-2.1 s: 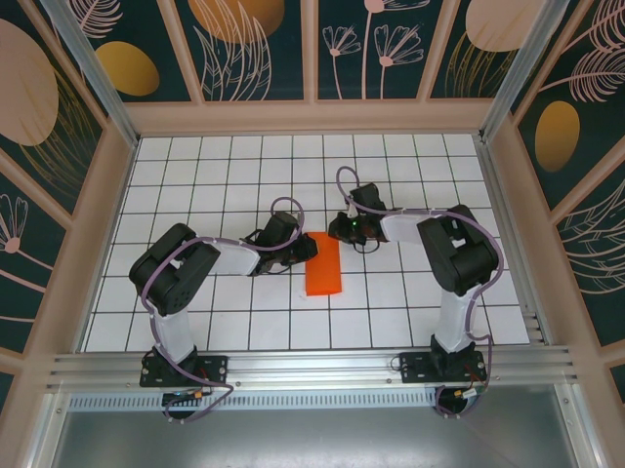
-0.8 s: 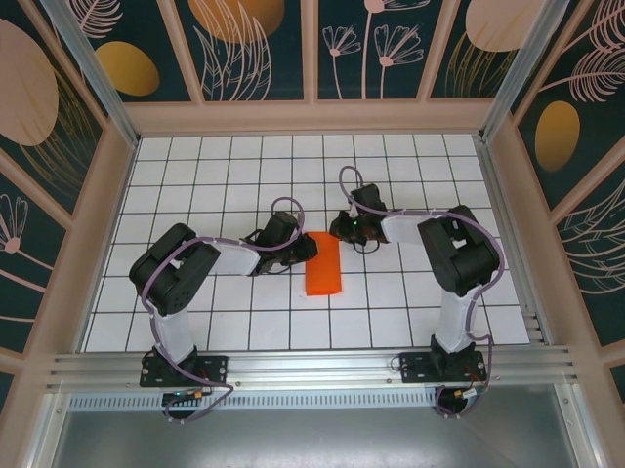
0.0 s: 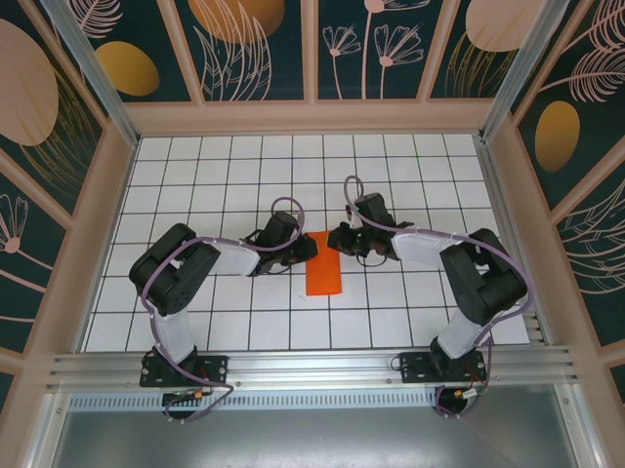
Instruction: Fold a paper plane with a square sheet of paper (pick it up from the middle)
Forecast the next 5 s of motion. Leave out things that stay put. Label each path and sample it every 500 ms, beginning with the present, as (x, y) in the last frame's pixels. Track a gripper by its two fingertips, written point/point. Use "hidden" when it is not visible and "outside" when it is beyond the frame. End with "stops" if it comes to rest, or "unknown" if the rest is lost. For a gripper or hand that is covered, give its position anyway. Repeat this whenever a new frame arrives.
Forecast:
robot's left gripper: (312, 250)/(315, 249) (312, 250)/(315, 250) (312, 250)/(315, 249) (312, 250)/(315, 249) (312, 250)/(315, 249) (312, 250)/(315, 249) (312, 250)/(316, 249) (312, 248)/(317, 247) (333, 273)/(334, 273) (341, 270)/(342, 269) (339, 275)/(340, 275)
robot's right gripper: (328, 243)/(331, 244) (333, 262)/(335, 263) (323, 267)/(326, 268) (327, 285)/(329, 285) (334, 294)/(336, 295) (330, 252)/(333, 253) (333, 255)/(335, 256) stops

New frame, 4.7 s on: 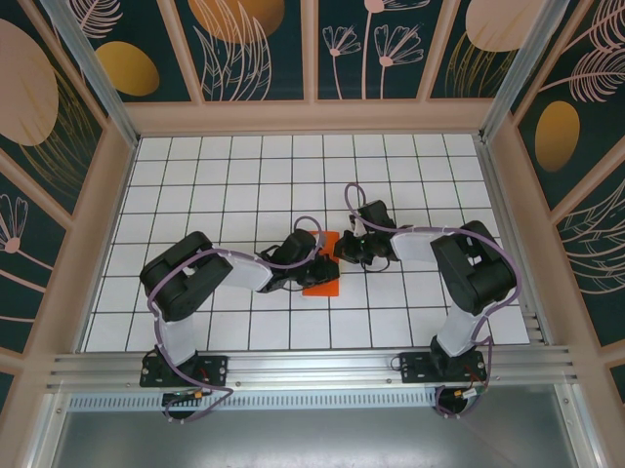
robot's left gripper: (339, 275)/(340, 274) (340, 275)/(340, 274) (340, 274)/(340, 274) (339, 273)/(340, 273) (338, 274)/(338, 274) (330, 241)/(333, 240) stops
robot's right gripper: (335, 253)/(335, 254) (336, 252)/(337, 252) (334, 246)/(334, 247) (331, 232)/(332, 232) (336, 211)/(337, 212) (351, 221)/(352, 222) (340, 243)/(341, 243) (329, 258)/(330, 258) (328, 266)/(329, 267) (330, 283)/(331, 283) (333, 294)/(335, 294)

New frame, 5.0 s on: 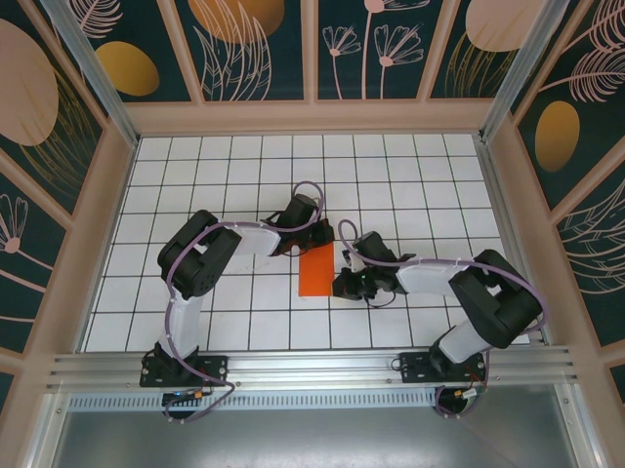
orange folded paper: (315, 263) (315, 263) (314, 257) (312, 253) (311, 253) (305, 253) stops
robot's left gripper: (331, 236)/(331, 236) (319, 223)/(332, 220) (275, 244)/(292, 236) (278, 257)/(294, 248) (271, 255)/(288, 244) (256, 258)/(280, 244) (263, 263)/(285, 250) (277, 271)/(297, 259) (287, 274)/(306, 264) (288, 268)/(302, 261) (302, 254)/(315, 247)
robot's right gripper: (333, 294)/(335, 294) (338, 269)/(344, 270) (323, 249)/(330, 250) (319, 237)/(326, 238) (315, 249)/(322, 250) (302, 264)/(309, 264) (305, 231)/(312, 231) stops

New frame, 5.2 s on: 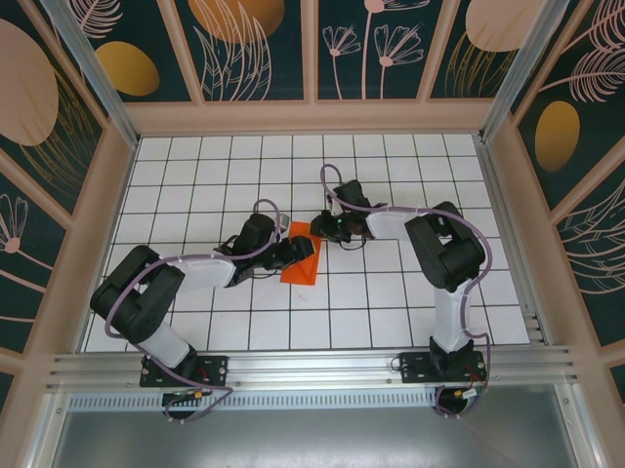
robot's right gripper: (311, 232)/(318, 234) (319, 240)/(325, 242) (316, 250)/(323, 252) (316, 256)/(318, 256) (318, 253)/(320, 253) (319, 251)/(320, 252) stops

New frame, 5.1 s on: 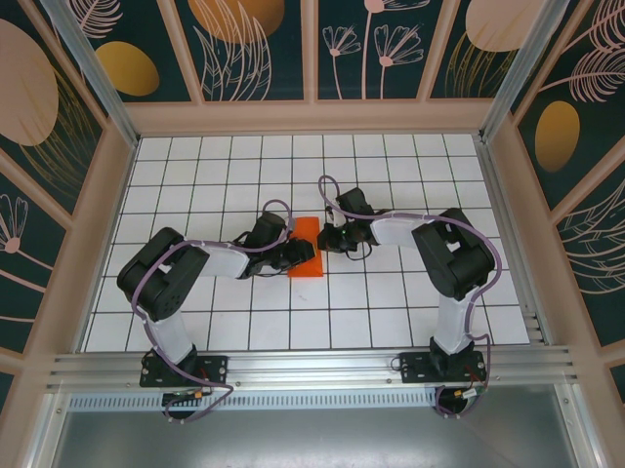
robot's right gripper: (319, 246)/(321, 246) (319, 244)/(322, 245) (324, 244)/(328, 244) (318, 267)/(320, 267) (321, 268)/(323, 268) (321, 269)/(323, 269) (319, 267)/(321, 267) (323, 270)/(325, 270) (325, 272)/(327, 272) (318, 262)/(321, 262) (323, 270)/(325, 270)

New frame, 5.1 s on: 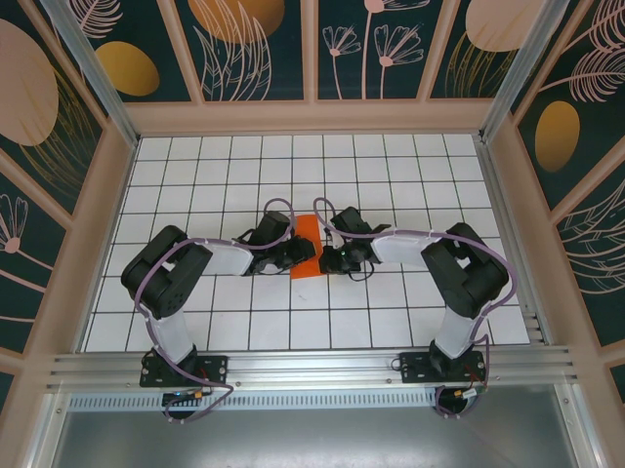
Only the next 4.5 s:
robot's left gripper: (309, 255)/(313, 252) (303, 249)/(309, 246) (295, 242)/(302, 239) (276, 224)/(282, 222) (294, 241)/(299, 239) (315, 258)/(318, 256) (319, 259)/(321, 257) (315, 260)/(317, 258) (311, 255)/(314, 253) (298, 245)/(302, 243)

